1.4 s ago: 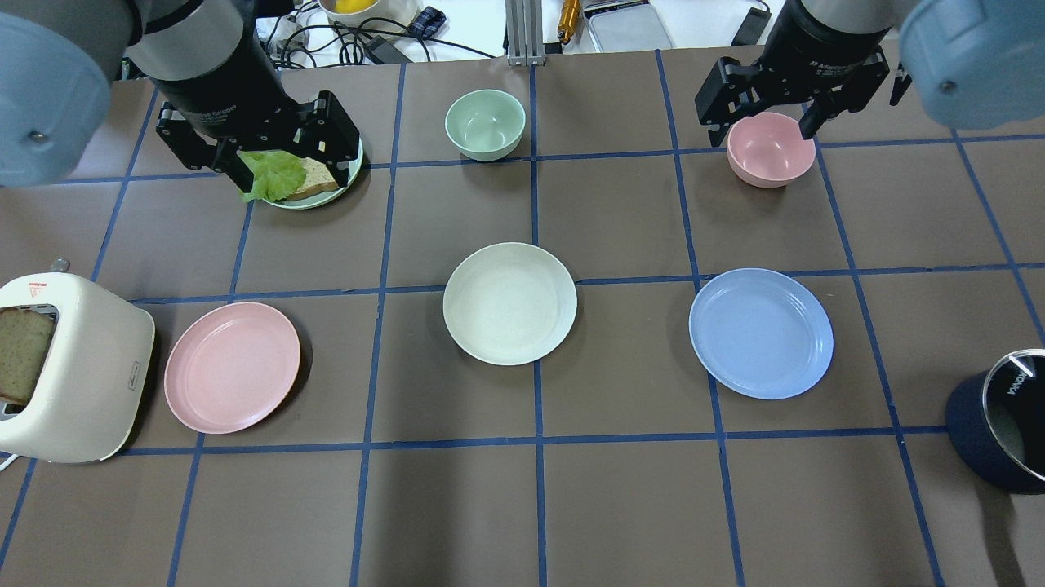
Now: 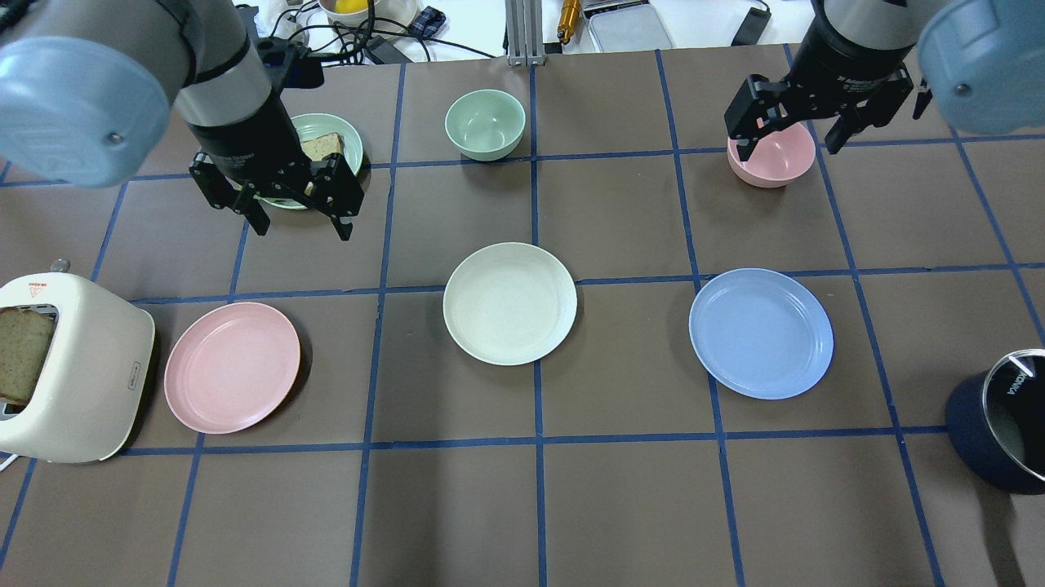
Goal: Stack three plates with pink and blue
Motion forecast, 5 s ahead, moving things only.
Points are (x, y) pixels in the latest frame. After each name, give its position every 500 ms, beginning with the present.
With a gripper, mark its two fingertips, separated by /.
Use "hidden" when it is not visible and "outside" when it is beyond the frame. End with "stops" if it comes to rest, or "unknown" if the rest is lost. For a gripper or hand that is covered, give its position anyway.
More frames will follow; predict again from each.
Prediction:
pink plate: (232, 367) (232, 367) (232, 367) (232, 367) (240, 350) (281, 313) (374, 279) (469, 271) (498, 286) (505, 297) (508, 300)
blue plate: (761, 333) (761, 333) (761, 333) (761, 333) (757, 327) (759, 305) (774, 266) (770, 238) (762, 234) (749, 233) (687, 241)
robot's left gripper: (269, 233)/(345, 236) (280, 321)/(344, 320) (272, 360)/(331, 361) (285, 368)/(319, 369) (300, 362)/(301, 362) (337, 306)/(339, 306) (448, 269)/(450, 269) (543, 262)/(545, 262) (561, 286)/(563, 286) (553, 282)/(579, 284) (473, 222)/(538, 225)
robot's right gripper: (745, 155)/(826, 151) (800, 229)/(866, 231) (811, 299)/(862, 303) (802, 319)/(848, 324) (801, 321)/(830, 325) (822, 311)/(826, 311) (847, 255)/(850, 255) (838, 230)/(841, 230) (834, 226)/(837, 227) (825, 228)/(828, 228) (772, 236)/(774, 236)

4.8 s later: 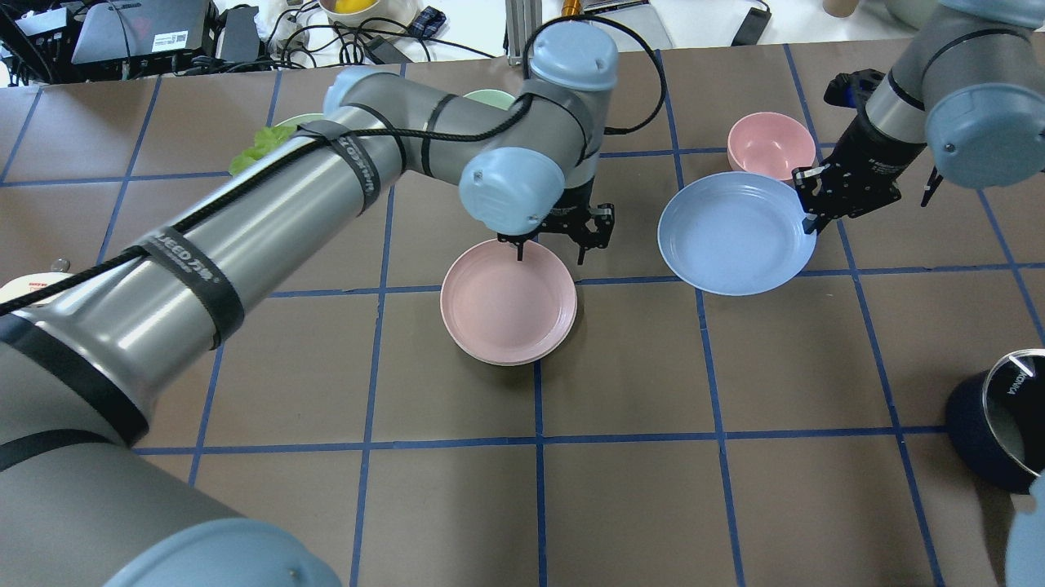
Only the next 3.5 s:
blue plate: (736, 233) (629, 249) (528, 266) (509, 288) (509, 297) stops
robot's left gripper: (520, 255)/(572, 258) (397, 190)/(466, 188) (307, 173)/(389, 165) (293, 183)/(376, 174) (278, 184)/(361, 175) stops
robot's right gripper: (806, 229)/(809, 230) (709, 247)/(712, 248) (596, 271)/(599, 272) (575, 294)/(579, 295) (595, 240)/(642, 252) (677, 165)/(747, 166) (711, 156)/(795, 155) (718, 156)/(803, 154)

